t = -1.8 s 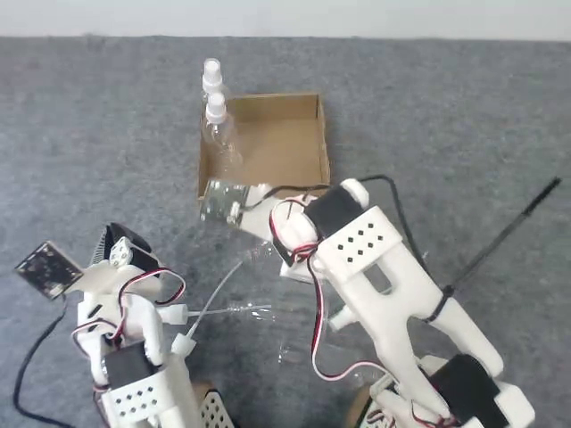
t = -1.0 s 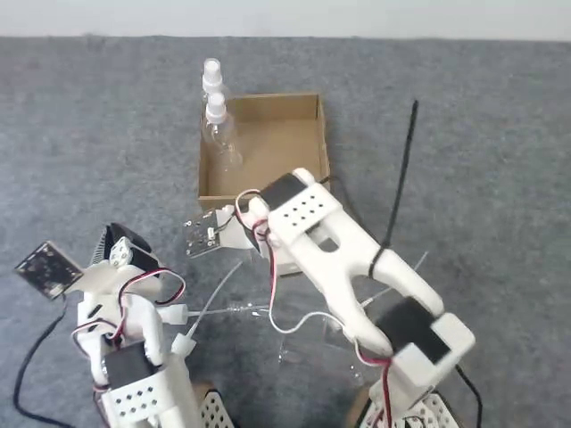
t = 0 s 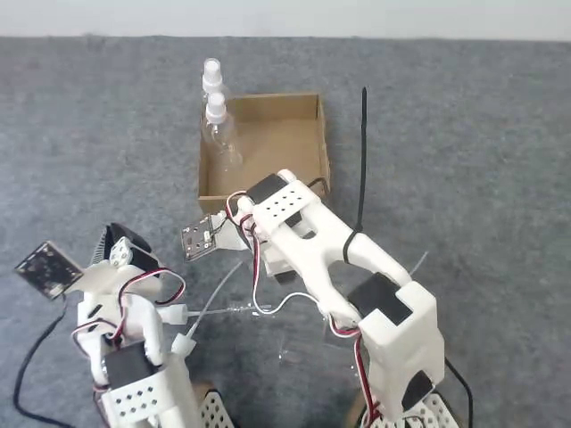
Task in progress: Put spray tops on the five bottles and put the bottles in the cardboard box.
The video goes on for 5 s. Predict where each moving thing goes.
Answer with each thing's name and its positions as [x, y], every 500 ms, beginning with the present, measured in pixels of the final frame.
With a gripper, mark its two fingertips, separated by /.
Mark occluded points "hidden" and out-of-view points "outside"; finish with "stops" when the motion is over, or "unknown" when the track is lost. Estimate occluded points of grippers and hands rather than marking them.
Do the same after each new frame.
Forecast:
clear plastic bottle: [293, 251] [291, 248] [290, 245] [285, 239] [284, 233] [286, 226] [291, 222] stops
left gripper: [106, 227]/[112, 224] [106, 227]/[112, 224] [106, 227]/[112, 224] [106, 227]/[112, 224] [106, 227]/[112, 224] [106, 227]/[112, 224] [106, 227]/[112, 224] [96, 223]/[102, 219] [92, 219]/[98, 215] [103, 218]/[109, 215] [118, 221]/[124, 218]
right gripper: [285, 278]/[287, 236] [282, 270]/[288, 234] [278, 261]/[290, 232] [267, 250]/[285, 224] [265, 241]/[287, 218] [267, 232]/[292, 212] [270, 227]/[298, 208] stops

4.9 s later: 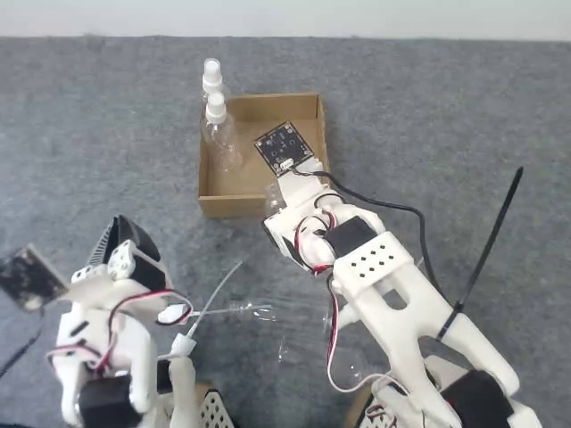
left gripper: [114, 218]/[120, 216] [133, 232]/[139, 229] [142, 246]/[148, 243] [146, 261]/[152, 258] [145, 273]/[151, 269] [145, 276]/[153, 274] [145, 287]/[180, 289] [141, 288]/[176, 291] [137, 287]/[165, 290] [135, 286]/[160, 296] [137, 292]/[158, 315]

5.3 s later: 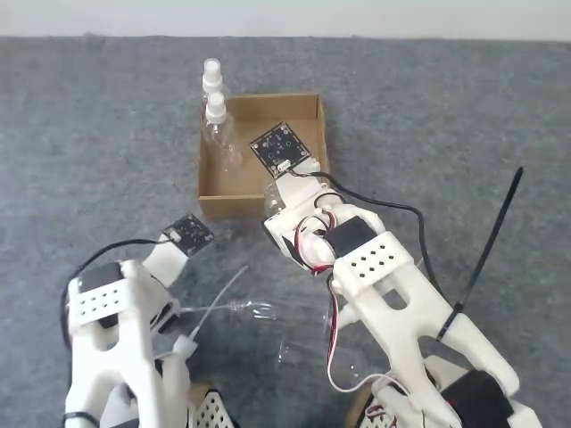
white spray top with tube: [176, 311] [169, 267] [169, 264] [170, 262] [170, 262] [170, 262] [170, 262] [170, 262] [169, 263] [166, 265] [156, 261]
white spray top with tube: [192, 336] [189, 334] [189, 334] [188, 333] [188, 333] [188, 333] [188, 333] [188, 333] [188, 333] [188, 333] [179, 331]
left gripper: [140, 301]/[157, 330] [137, 276]/[147, 291] [134, 271]/[147, 273] [132, 267]/[147, 254] [134, 263]/[152, 243] [136, 261]/[158, 235] [140, 264]/[160, 237] [141, 262]/[159, 239] [142, 257]/[155, 241] [143, 255]/[154, 243] [134, 251]/[144, 239]

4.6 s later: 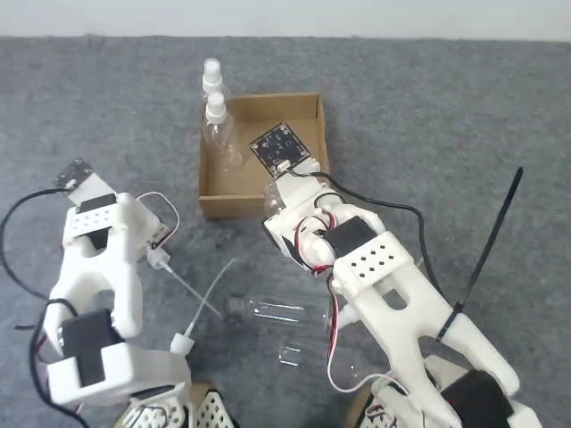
clear plastic bottle: [292, 225] [292, 225] [292, 225] [292, 225] [292, 224] [293, 224] [294, 224] [290, 227] [284, 238] [277, 251] [273, 258]
white spray top with tube: [165, 266] [154, 260] [142, 252] [127, 232] [110, 212] [102, 206] [120, 181] [126, 171] [125, 169] [122, 169] [130, 167]
white spray top with tube: [188, 333] [176, 331] [165, 330] [158, 332] [162, 326] stops
left gripper: [143, 255]/[153, 243] [131, 250]/[142, 238] [119, 242]/[130, 230] [103, 221]/[114, 210] [84, 200]/[95, 188] [76, 191]/[86, 179] [87, 158]/[99, 146] [91, 151]/[105, 139] [89, 153]/[103, 141] [86, 157]/[100, 144] [93, 155]/[108, 142]
right gripper: [270, 228]/[299, 210] [270, 228]/[299, 210] [270, 228]/[299, 210] [270, 228]/[299, 210] [270, 226]/[299, 207] [270, 221]/[300, 202] [269, 220]/[300, 202] [266, 225]/[296, 204] [259, 235]/[288, 213] [251, 247]/[279, 223] [244, 255]/[272, 229]

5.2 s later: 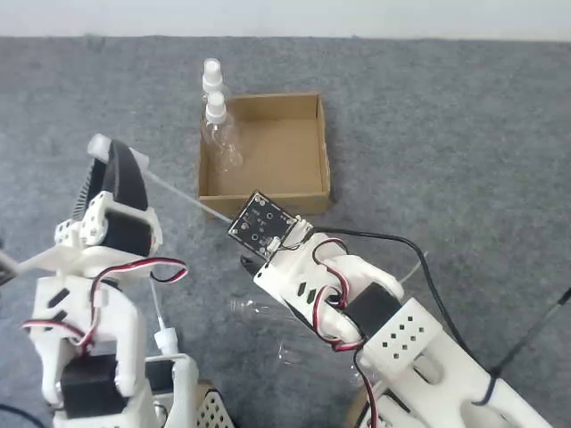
clear plastic bottle: [271, 259] [271, 259] [272, 260] [272, 260] [272, 260] [276, 258] [278, 255] [279, 249] [278, 243] [281, 239] [289, 231]
white spray top with tube: [137, 167] [145, 170] [177, 180] [214, 193] [224, 207] [243, 216] [247, 218] [248, 212] [250, 199] [252, 196] [261, 189]
left gripper: [98, 153]/[114, 140] [110, 157]/[125, 144] [146, 163]/[161, 151] [187, 172]/[204, 163] [199, 186]/[216, 178] [221, 199]/[240, 192] [224, 201]/[243, 196] [227, 205]/[254, 202] [233, 218]/[278, 219] [221, 216]/[271, 213] [194, 204]/[235, 193]
right gripper: [242, 258]/[269, 230] [242, 258]/[269, 230] [243, 258]/[270, 231] [243, 259]/[270, 231] [243, 259]/[270, 231] [247, 256]/[275, 228] [248, 255]/[277, 227] [250, 253]/[281, 225] [252, 250]/[284, 222] [253, 243]/[285, 216] [256, 228]/[292, 203]

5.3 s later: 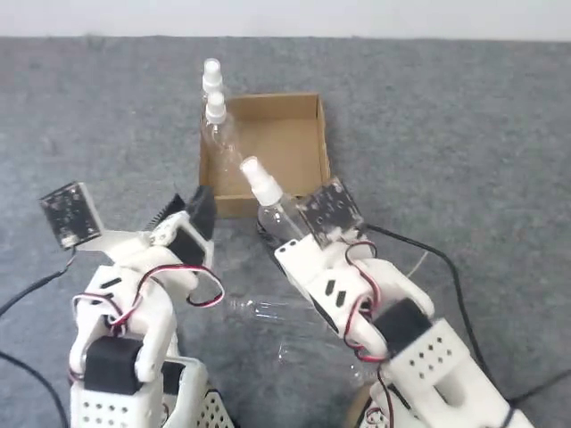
clear plastic bottle: [289, 232] [280, 244] [267, 257] [267, 257] [270, 256] [272, 254] [275, 250] [274, 247] [274, 244] [271, 241] [267, 238]
white spray top with tube: [266, 190] [256, 204] [240, 225] [246, 225] [250, 225] [254, 225] [262, 226] [257, 227] [252, 227] [260, 234] [271, 242]
left gripper: [178, 193]/[205, 185] [176, 181]/[182, 180] [191, 182]/[197, 181] [208, 193]/[214, 192] [216, 204]/[222, 202] [224, 212]/[231, 210] [234, 215]/[240, 214] [226, 215]/[232, 213] [211, 198]/[217, 197] [208, 197]/[226, 193] [207, 200]/[241, 193]
right gripper: [258, 223]/[296, 199] [248, 236]/[285, 208] [235, 255]/[270, 223] [237, 255]/[272, 222] [239, 254]/[274, 220] [242, 253]/[276, 217] [246, 250]/[279, 213] [241, 248]/[274, 212] stops

